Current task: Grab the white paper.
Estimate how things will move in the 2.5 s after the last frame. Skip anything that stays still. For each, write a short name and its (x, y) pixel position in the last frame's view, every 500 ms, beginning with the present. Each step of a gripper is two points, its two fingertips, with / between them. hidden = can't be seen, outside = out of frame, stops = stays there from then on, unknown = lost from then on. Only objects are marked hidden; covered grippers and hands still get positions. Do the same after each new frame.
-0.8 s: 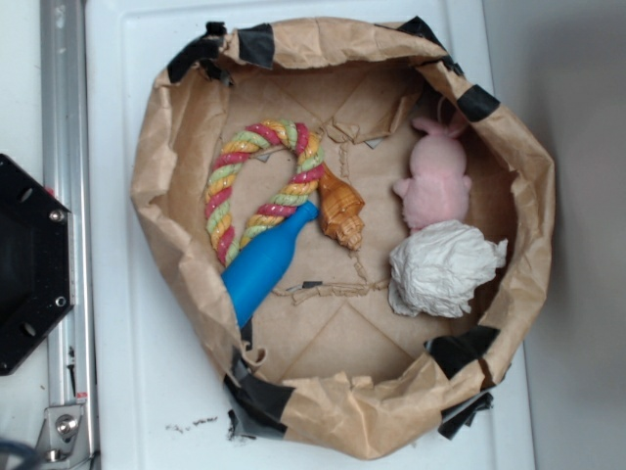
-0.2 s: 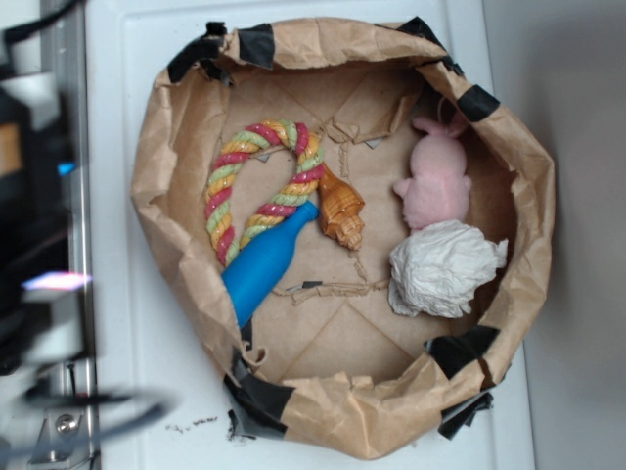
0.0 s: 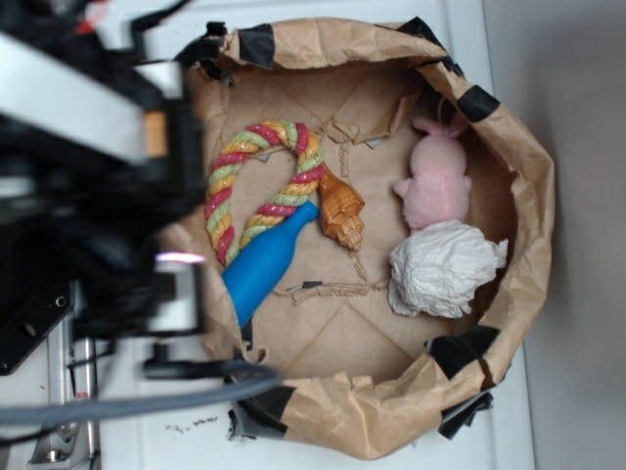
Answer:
black robot gripper: (168, 106)/(180, 266) (331, 142)/(330, 283) (419, 194)/(399, 317) (444, 229)/(428, 320) (426, 241)/(415, 311) (393, 162)/(385, 240)

